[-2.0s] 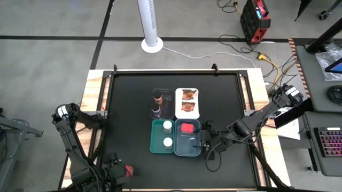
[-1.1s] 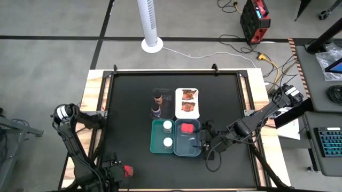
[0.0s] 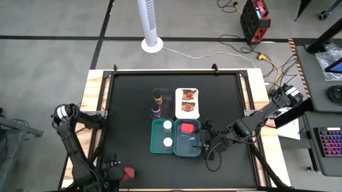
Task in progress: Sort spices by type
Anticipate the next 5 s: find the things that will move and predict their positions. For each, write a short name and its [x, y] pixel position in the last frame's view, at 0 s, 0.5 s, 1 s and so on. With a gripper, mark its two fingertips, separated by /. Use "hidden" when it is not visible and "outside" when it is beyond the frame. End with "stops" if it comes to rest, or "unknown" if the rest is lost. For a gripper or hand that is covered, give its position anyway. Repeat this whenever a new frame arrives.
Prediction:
spice tin with red lid: [128, 173] [139, 164] [150, 155] [160, 150] [166, 150] [168, 148] [170, 146] [182, 139] [186, 142] [184, 146] [182, 148]
left gripper: [127, 168]/[128, 177] [137, 159]/[139, 168] [148, 150]/[151, 159] [158, 145]/[161, 154] [164, 145]/[167, 154] [166, 143]/[168, 153] [167, 141]/[169, 153] [156, 137]/[159, 150] [151, 154]/[152, 169] [157, 154]/[157, 169] [166, 148]/[164, 164]
right gripper: [193, 132]/[192, 146] [194, 134]/[192, 148] [194, 136]/[191, 151] [188, 138]/[185, 153] [176, 139]/[174, 154] [172, 139]/[172, 153] [173, 141]/[172, 151] [185, 134]/[183, 143] [190, 137]/[188, 147] [188, 140]/[186, 151] [185, 142]/[184, 154]

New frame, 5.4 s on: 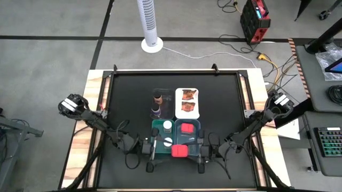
spice tin with red lid: [180, 150] [178, 150] [176, 149] [175, 147] [174, 146] [172, 147] [172, 146] [175, 143] [181, 140] [186, 140] [185, 142]
left gripper: [173, 143]/[169, 159] [173, 141]/[171, 158] [174, 139]/[172, 157] [175, 139]/[173, 153] [173, 141]/[173, 151] [172, 142]/[172, 152] [172, 141]/[172, 151] [172, 138]/[172, 150] stops
right gripper: [182, 144]/[182, 156] [180, 143]/[180, 156] [179, 142]/[179, 155] [178, 140]/[177, 154] [180, 136]/[178, 151] [178, 136]/[177, 151] [174, 139]/[174, 153] [176, 139]/[176, 149] [183, 136]/[182, 146] [187, 136]/[186, 146] [186, 138]/[185, 148]

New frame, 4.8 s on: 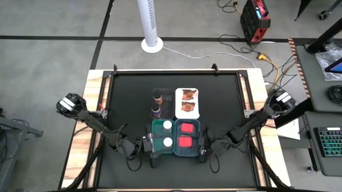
left gripper: [169, 135]/[171, 150] [174, 138]/[175, 151] [178, 139]/[178, 151] [181, 140]/[181, 151] [185, 141]/[184, 150] [185, 140]/[185, 150] [185, 139]/[185, 149] [182, 138]/[183, 149] [175, 140]/[175, 154] [166, 142]/[165, 157] [162, 142]/[159, 158]

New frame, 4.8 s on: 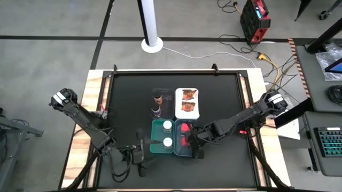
left gripper: [162, 142]/[159, 158] [161, 142]/[158, 158] [161, 142]/[158, 158] [161, 142]/[158, 158] [164, 146]/[161, 163] [159, 125]/[154, 142] [148, 114]/[145, 129] [136, 107]/[136, 120] [131, 104]/[132, 116] [134, 106]/[135, 118] [135, 107]/[136, 119]
right gripper: [185, 135]/[185, 145] [185, 135]/[185, 145] [185, 135]/[185, 145] [183, 133]/[184, 145] [182, 132]/[184, 146] [186, 123]/[189, 137] [199, 116]/[203, 127] [215, 110]/[217, 118] [223, 107]/[225, 112] [221, 108]/[222, 111] [219, 112]/[219, 115]

